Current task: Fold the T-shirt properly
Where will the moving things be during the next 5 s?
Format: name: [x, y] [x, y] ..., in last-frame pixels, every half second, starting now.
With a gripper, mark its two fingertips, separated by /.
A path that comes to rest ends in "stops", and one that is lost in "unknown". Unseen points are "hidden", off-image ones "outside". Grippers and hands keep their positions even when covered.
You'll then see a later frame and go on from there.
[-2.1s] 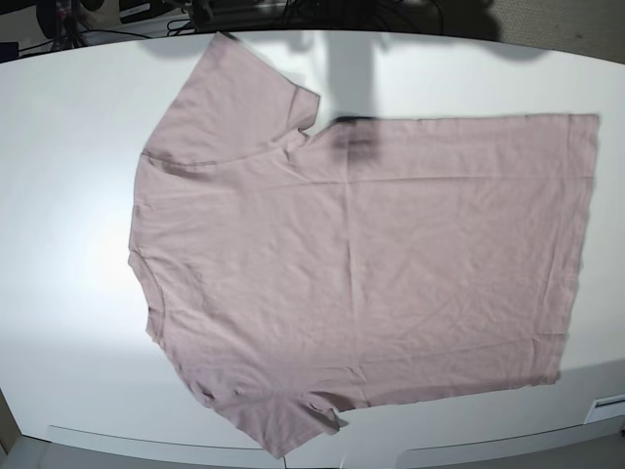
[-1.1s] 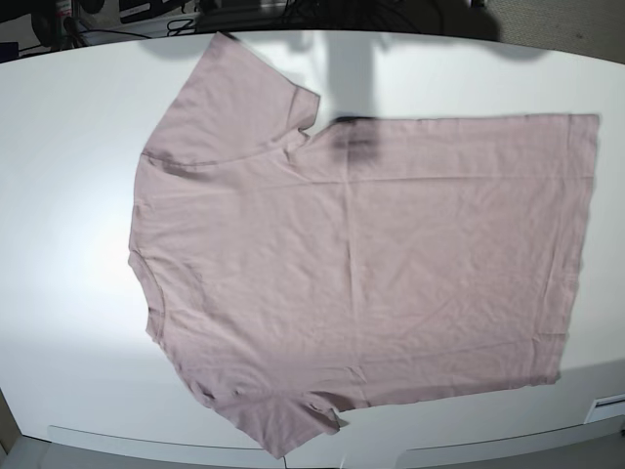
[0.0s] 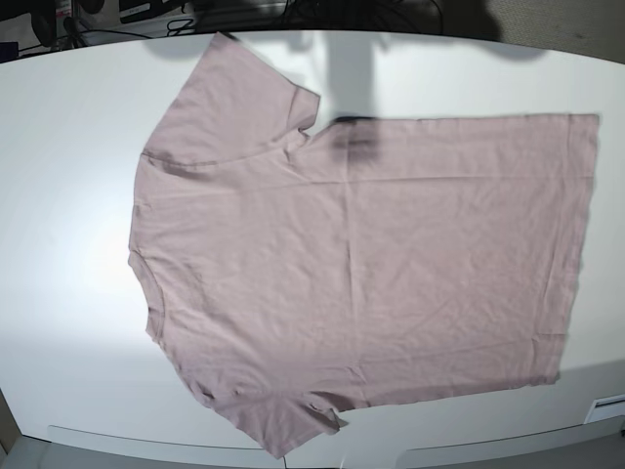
robot's left gripper: outside outside outside outside outside [512, 3]/outside [552, 80]/[539, 73] [586, 125]/[568, 98] [576, 128]/[559, 101] [568, 113]/[558, 88] [575, 126]/[566, 102]
robot's right gripper: outside outside outside outside [201, 5]/[176, 26] [206, 23]/[180, 46] [214, 95]/[187, 122] [169, 98]/[153, 126] [152, 130]/[133, 159] [146, 134]/[127, 162] [145, 134]/[125, 162]

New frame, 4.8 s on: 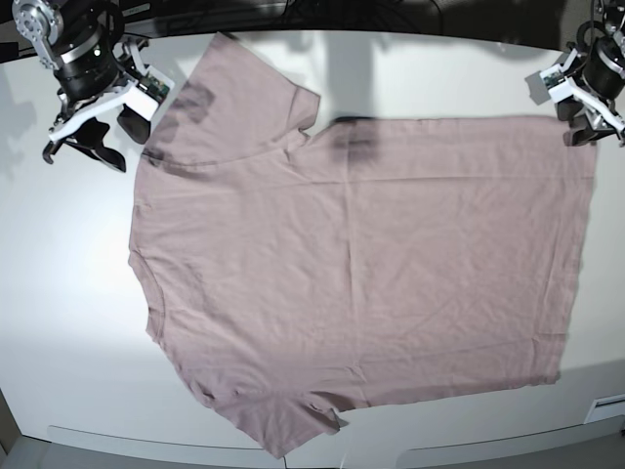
robot's left gripper: [567, 130]/[558, 106] [583, 123]/[574, 103] [569, 120]/[563, 105] [565, 111]/[565, 110] stops
robot's right gripper: [145, 134]/[126, 162] [144, 134]/[125, 162] [147, 132]/[127, 161] [161, 118]/[142, 148] [198, 48]/[182, 81] [174, 33]/[158, 82] [154, 35]/[147, 79] [194, 43]/[195, 83] [221, 22]/[223, 60] [212, 41]/[211, 76] [213, 37]/[209, 71]

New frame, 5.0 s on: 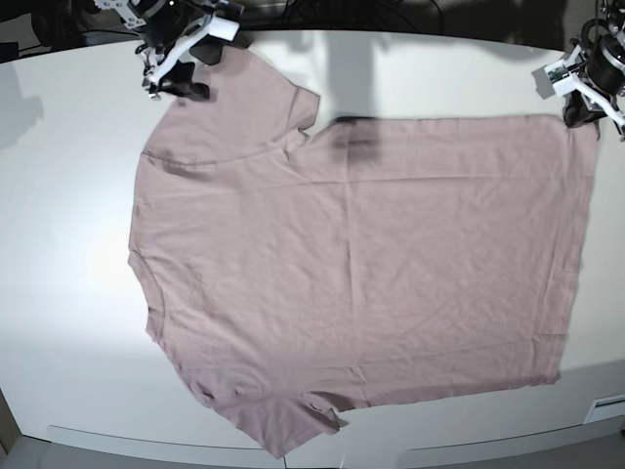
pink T-shirt: [347, 248] [347, 248] [347, 242] [348, 240] [351, 251] [353, 268] [353, 283] [353, 285] [353, 290] stops
robot's left gripper: [564, 111]/[564, 110] [565, 111]/[564, 110] [565, 110]/[564, 109] [573, 99]/[572, 99] [574, 126]/[574, 126] [582, 192]/[582, 192] [567, 206]/[566, 205] [555, 233]/[555, 233] [558, 230]/[557, 229] [567, 242]/[567, 242] [576, 259]/[575, 259]
robot's right gripper: [213, 37]/[209, 71] [208, 52]/[208, 53] [188, 63]/[188, 63] [206, 69]/[206, 70] [194, 103]/[194, 104] [170, 207]/[169, 208] [198, 248]/[197, 248] [197, 270]/[196, 271] [187, 313]/[186, 313] [203, 302]/[202, 302] [202, 305]/[201, 305]

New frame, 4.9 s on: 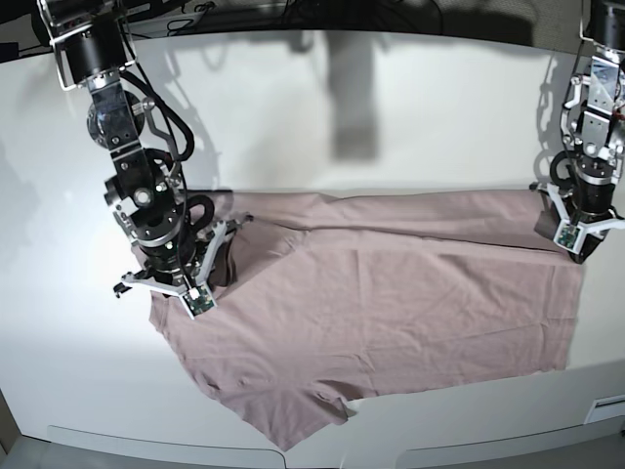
robot's left gripper: [570, 257]/[570, 257] [570, 258]/[569, 258] [573, 269]/[561, 264] [580, 256]/[559, 251] [545, 249]/[526, 244] [551, 232]/[533, 229] [552, 232]/[533, 229] [552, 232]/[534, 229] [550, 225]/[532, 223] [548, 211]/[529, 209] [547, 202]/[530, 200]
robot's right gripper: [205, 302]/[204, 303] [196, 318]/[195, 318] [198, 305]/[197, 305] [198, 305]/[197, 305] [199, 306]/[198, 307] [198, 329]/[197, 329] [197, 333]/[161, 342] [237, 287]/[204, 297] [231, 249]/[199, 258] [221, 232]/[191, 238] [209, 209]/[179, 217]

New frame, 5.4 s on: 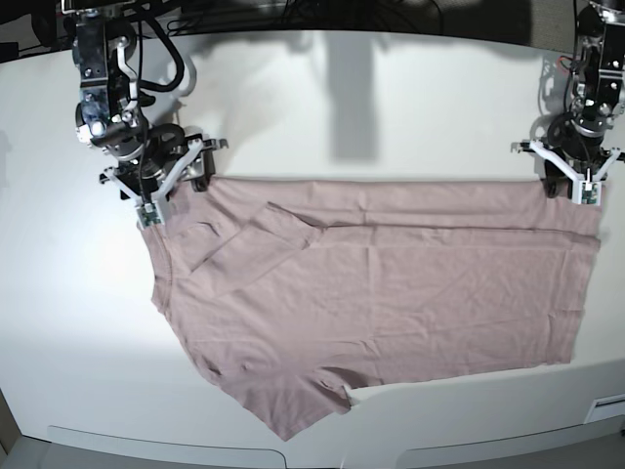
pink T-shirt: [356, 282] [362, 275] [363, 274] [363, 274] [364, 274] [366, 268] [371, 252] [374, 243] [375, 241] [380, 241] [383, 237]
robot's left gripper: [544, 182]/[527, 178] [588, 199]/[571, 197] [577, 226]/[561, 224] [553, 203]/[538, 201] [544, 193]/[531, 191] [545, 173]/[532, 171] [551, 150]/[538, 147] [553, 139]/[540, 137] [553, 140]/[540, 137] [555, 138]/[542, 135] [555, 129]/[542, 127]
robot's right gripper: [209, 190]/[178, 202] [214, 223]/[181, 236] [211, 260]/[177, 272] [217, 226]/[186, 236] [222, 198]/[192, 209] [219, 171]/[190, 183] [212, 143]/[182, 155] [185, 122]/[156, 134] [202, 189]/[171, 204] [226, 166]/[197, 180] [222, 142]/[193, 155]

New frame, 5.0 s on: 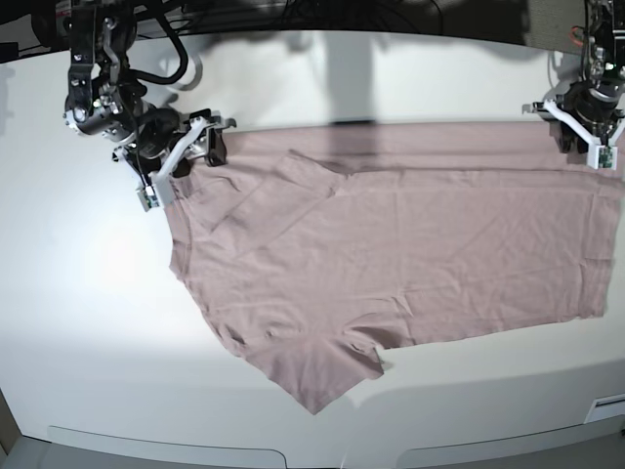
pink T-shirt: [383, 237] [388, 222] [389, 210] [388, 205] stops
robot's left gripper: [555, 129]/[542, 127] [559, 114]/[545, 111] [563, 109]/[550, 105] [562, 100]/[548, 95] [564, 110]/[551, 105] [573, 115]/[560, 110] [596, 182]/[581, 177] [586, 256]/[564, 252] [584, 255]/[562, 250] [574, 250]/[552, 245] [571, 248]/[549, 242]
robot's right gripper: [222, 142]/[193, 155] [223, 127]/[196, 141] [227, 104]/[200, 120] [227, 85]/[201, 102] [230, 74]/[203, 91] [229, 92]/[201, 110] [228, 140]/[198, 160] [209, 283]/[178, 300] [238, 348]/[212, 363] [253, 350]/[227, 360] [241, 309]/[216, 318]

